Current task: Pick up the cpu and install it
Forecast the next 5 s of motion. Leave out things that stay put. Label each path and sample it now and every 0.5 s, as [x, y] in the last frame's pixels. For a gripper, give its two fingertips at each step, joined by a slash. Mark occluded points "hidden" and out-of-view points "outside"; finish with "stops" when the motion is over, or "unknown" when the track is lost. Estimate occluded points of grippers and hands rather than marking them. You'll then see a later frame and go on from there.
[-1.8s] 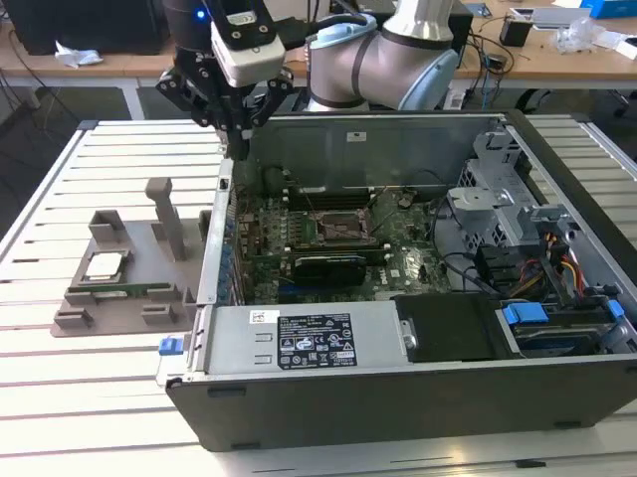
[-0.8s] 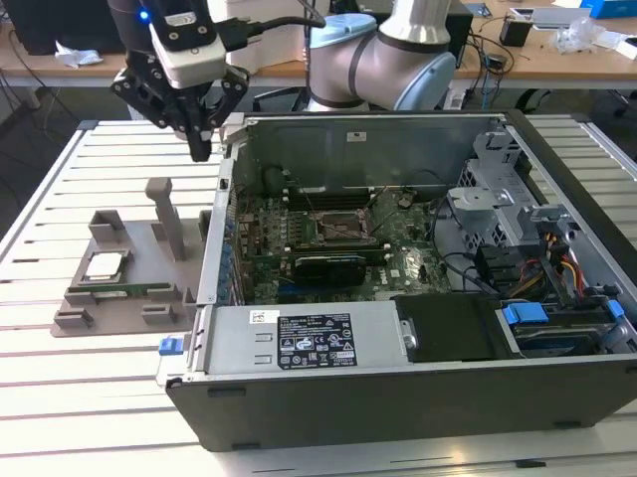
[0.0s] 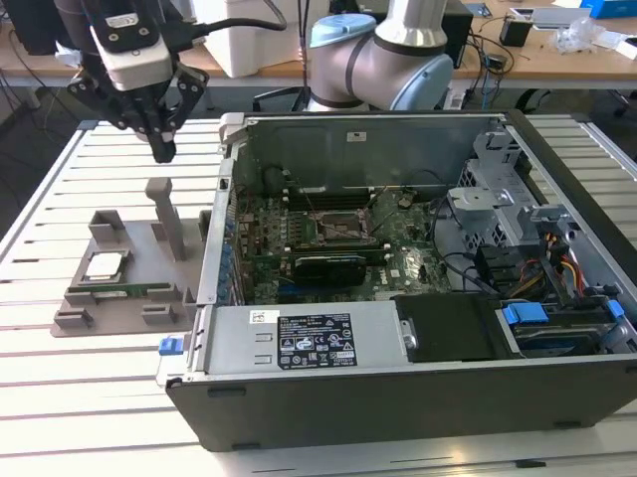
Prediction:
gripper: [169, 159]/[168, 159] [151, 160]/[151, 160] [134, 160]/[134, 160] [112, 161]/[111, 161] [97, 162]/[96, 162] [78, 163]/[78, 163] [62, 164]/[62, 164] [48, 166]/[48, 166] [42, 165]/[42, 165] [36, 166]/[35, 166] [36, 166]/[35, 166]

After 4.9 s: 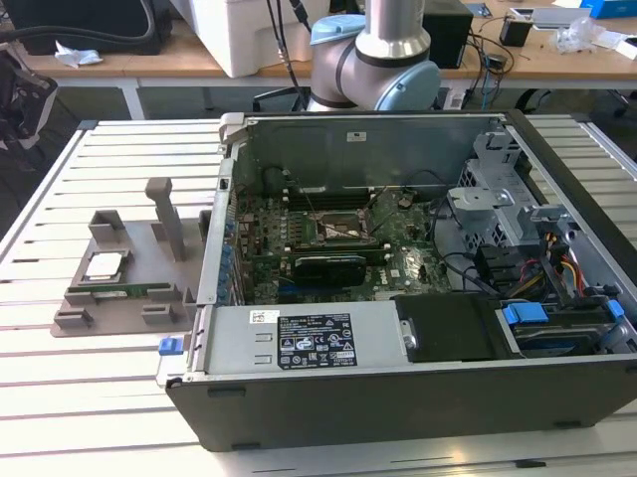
gripper: [36, 166]/[35, 166] [35, 166]/[35, 166] [35, 166]/[35, 166] [38, 166]/[31, 166] [51, 165]/[17, 165] [56, 163]/[10, 163] [57, 165]/[11, 165] [59, 170]/[14, 170] [62, 174]/[17, 174] [64, 179]/[20, 179] [66, 183]/[22, 183]

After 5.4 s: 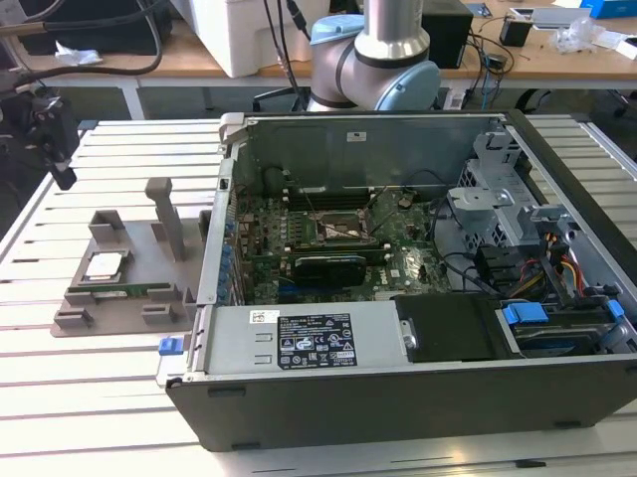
gripper: [68, 186]/[24, 186] [69, 189]/[26, 189] [71, 192]/[28, 192] [72, 194]/[29, 194] [73, 196]/[30, 196] [74, 198]/[32, 198] [75, 200]/[33, 200] [77, 203]/[35, 203] [78, 205]/[37, 205] [80, 208]/[39, 209] [84, 213]/[43, 213]

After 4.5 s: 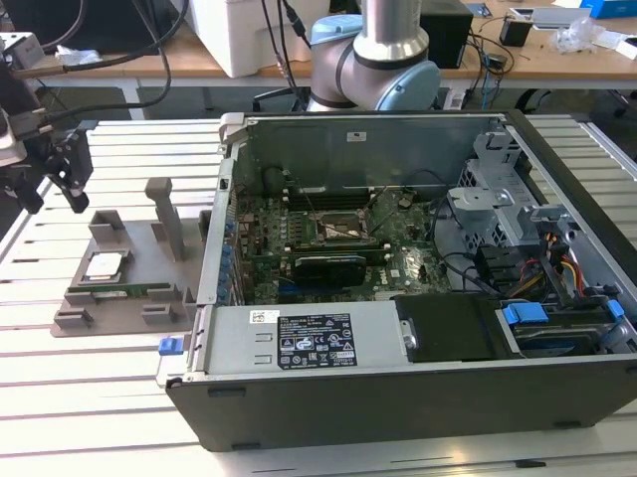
gripper: [80, 208]/[39, 209] [84, 213]/[43, 213] [86, 219]/[45, 220] [90, 220]/[48, 223] [95, 223]/[54, 227] [100, 229]/[58, 232] [103, 236]/[63, 239] [106, 243]/[67, 246] [108, 248]/[69, 251] [113, 252]/[75, 256] [118, 257]/[81, 261]

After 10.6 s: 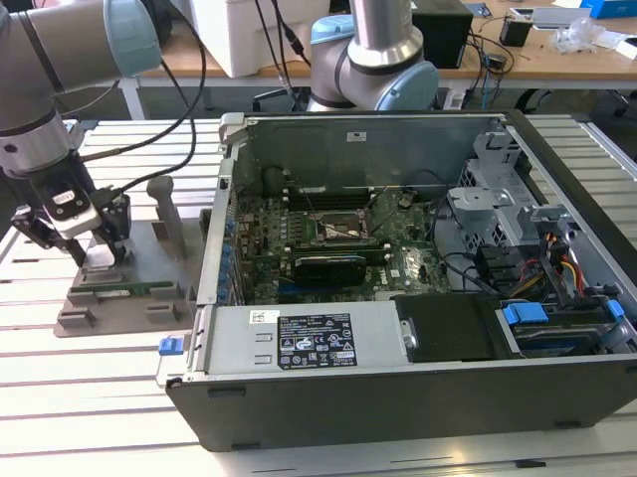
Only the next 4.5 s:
silver square CPU: [101, 257] [97, 252] [94, 247] [91, 242] [87, 237] [82, 228] [77, 221] [72, 213] [67, 204] [63, 197]
gripper: [117, 257]/[84, 261] [113, 250]/[79, 255] [112, 246]/[77, 251] [110, 243]/[75, 247] [107, 237]/[72, 242] [103, 230]/[67, 234] [99, 222]/[63, 227] [95, 213]/[57, 218] [90, 204]/[52, 208] [86, 197]/[48, 201]

